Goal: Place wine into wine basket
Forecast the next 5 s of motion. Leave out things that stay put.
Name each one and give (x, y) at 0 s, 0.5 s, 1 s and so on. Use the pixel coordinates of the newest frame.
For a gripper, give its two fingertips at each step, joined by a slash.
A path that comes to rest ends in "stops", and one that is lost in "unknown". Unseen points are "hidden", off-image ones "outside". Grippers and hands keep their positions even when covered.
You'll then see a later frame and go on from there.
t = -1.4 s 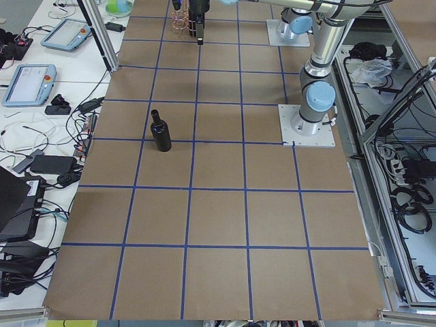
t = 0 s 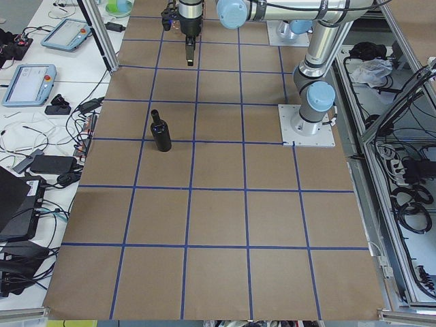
dark wine bottle: (161, 133) (161, 133) (161, 133) (161, 133) (161, 133) (161, 133) (161, 133) (161, 133) (164, 120) (172, 96) (186, 80)
robot's left gripper: (190, 68)/(191, 54) (176, 98)/(177, 82) (161, 115)/(163, 99) (157, 125)/(159, 110) (155, 125)/(157, 111) (155, 125)/(156, 112) (155, 124)/(156, 114) (155, 123)/(156, 116) (155, 117)/(156, 111) (167, 79)/(168, 74) (187, 53)/(185, 49)

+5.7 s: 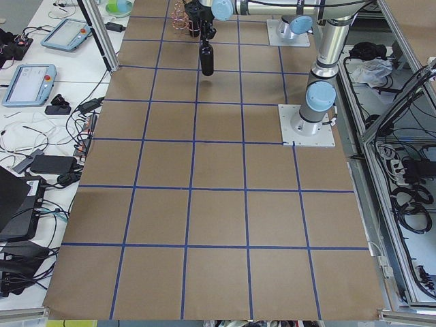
dark wine bottle: (206, 57) (209, 58) (211, 60) (212, 60) stops
robot's left gripper: (206, 45)/(203, 41) (211, 48)/(208, 44) (212, 47)/(208, 44) (213, 47)/(210, 43) (214, 46)/(211, 43) (215, 46)/(211, 43) (216, 47)/(211, 42) (213, 45)/(206, 37) (205, 45)/(202, 35) (200, 54)/(201, 43) (201, 59)/(204, 48)
robot's right gripper: (209, 0)/outside (210, 0)/outside outside outside outside outside outside outside (209, 0)/outside (214, 6)/outside (219, 20)/(217, 10)

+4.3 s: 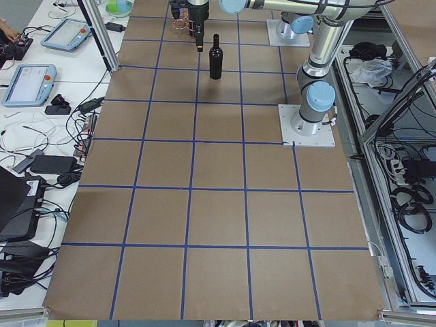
robot's left gripper: (201, 52)/(201, 40) (201, 58)/(203, 47) (202, 59)/(205, 48) (203, 57)/(205, 46) (204, 53)/(207, 41) (207, 48)/(210, 34) stops
robot's right gripper: (212, 2)/outside (215, 15)/(214, 5) (223, 30)/(222, 19) (217, 45)/(217, 34) (213, 48)/(213, 38) (214, 48)/(213, 40) (214, 48)/(214, 41) (215, 46)/(215, 46) (215, 47)/(215, 46) (215, 49)/(214, 41) (219, 49)/(217, 39)

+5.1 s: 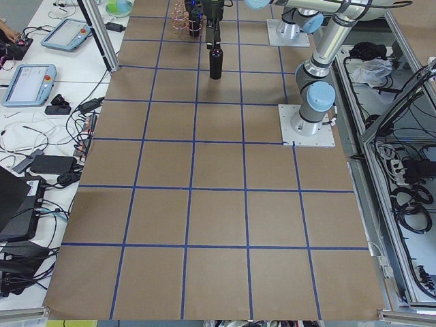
robot's right gripper: (219, 49)/(218, 40) (218, 48)/(218, 44) (213, 42)/(213, 38) (210, 19)/(210, 16) outside outside outside outside outside outside outside

